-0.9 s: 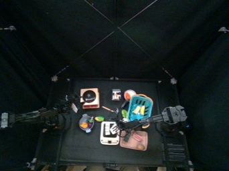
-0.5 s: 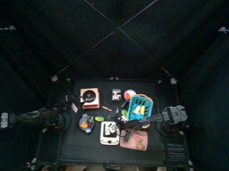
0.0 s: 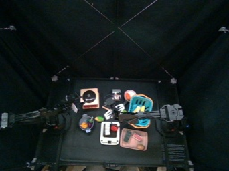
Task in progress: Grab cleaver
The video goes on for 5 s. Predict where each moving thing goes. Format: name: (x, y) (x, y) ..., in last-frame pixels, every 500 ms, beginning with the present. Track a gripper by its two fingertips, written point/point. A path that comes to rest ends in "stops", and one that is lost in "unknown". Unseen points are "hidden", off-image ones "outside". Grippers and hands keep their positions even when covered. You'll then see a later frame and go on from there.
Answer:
right gripper: (107, 119)/(117, 111) (104, 108)/(116, 104) (106, 106)/(117, 102) (107, 104)/(119, 101) (108, 104)/(119, 100) stops

